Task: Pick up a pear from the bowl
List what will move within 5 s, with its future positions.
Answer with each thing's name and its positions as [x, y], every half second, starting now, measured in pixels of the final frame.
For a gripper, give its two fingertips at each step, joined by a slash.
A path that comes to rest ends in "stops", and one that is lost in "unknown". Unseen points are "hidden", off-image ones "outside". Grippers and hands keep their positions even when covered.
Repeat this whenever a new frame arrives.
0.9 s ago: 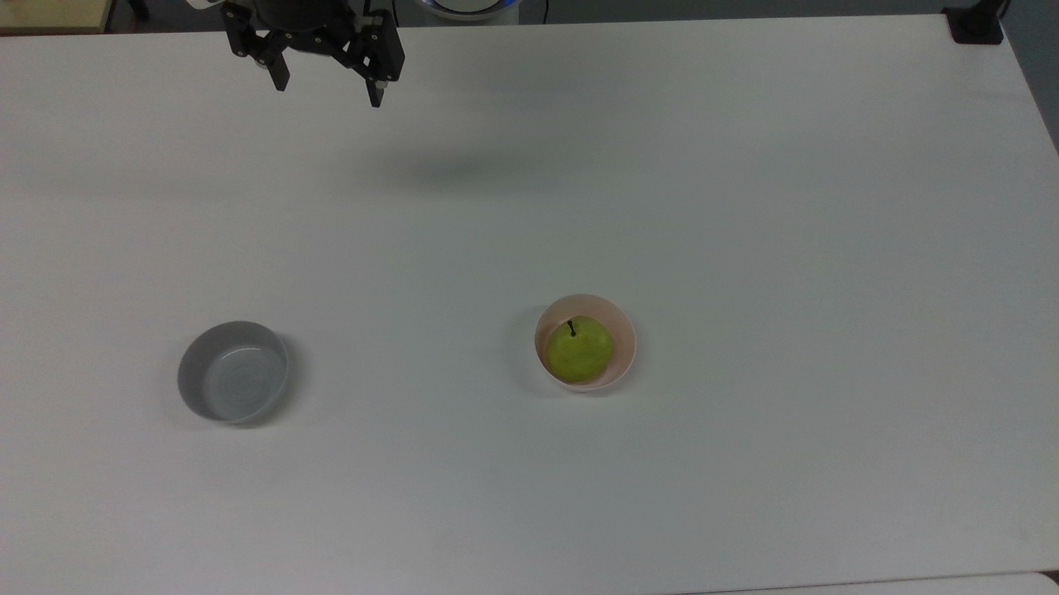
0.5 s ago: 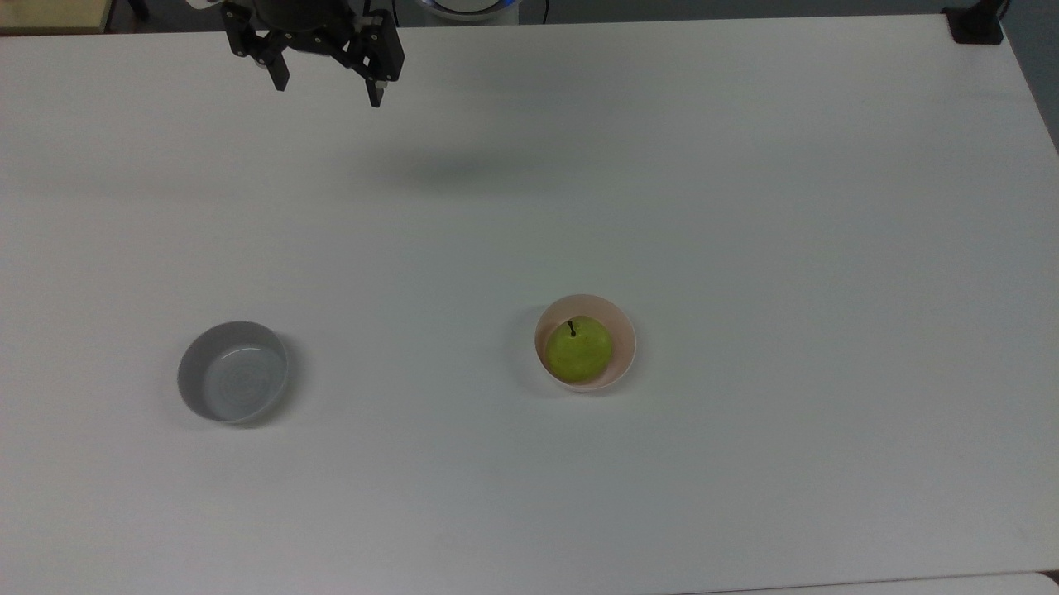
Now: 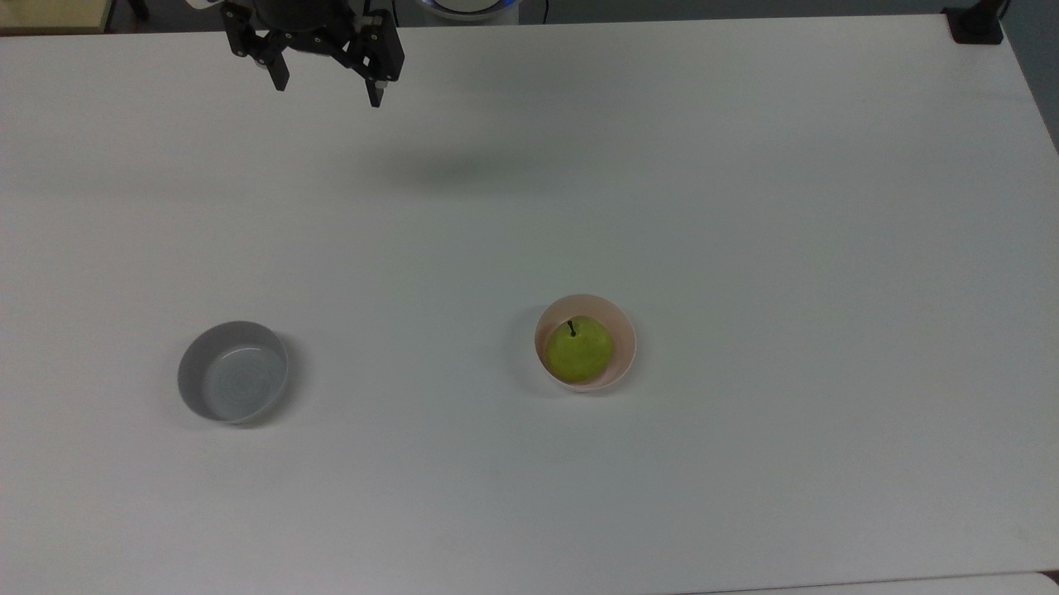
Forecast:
green pear: [579, 349] [579, 349] [579, 349] [579, 349] [579, 349] [579, 349] [578, 349] [586, 350] [596, 352] [569, 280] [474, 175]
gripper: [289, 84]/[374, 100] [307, 94]/[393, 107] [431, 181]/[519, 183] [542, 254]/[628, 264] [548, 304]/[629, 318] [544, 318]/[620, 332] [547, 335]/[620, 348] [555, 341]/[623, 351] [567, 344]/[626, 352] [559, 311]/[630, 320] [442, 167]/[516, 179]

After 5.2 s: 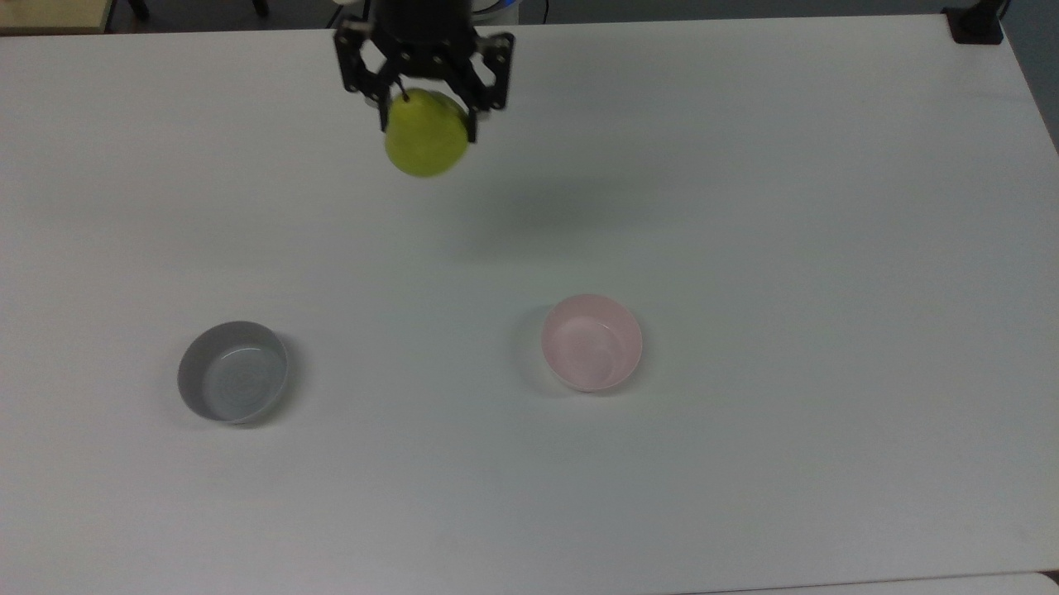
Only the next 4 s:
green pear: [425, 132] [382, 84] [405, 124] [420, 171] [424, 194] [424, 203] [418, 205] [407, 203] [405, 203]
gripper: [389, 124]/[465, 134] [345, 79]/[418, 82] [372, 120]/[439, 120] [391, 174]/[452, 172] [393, 188]/[450, 186] [395, 199]/[450, 196] [387, 199]/[454, 195] [367, 191]/[442, 190] [336, 123]/[423, 127]

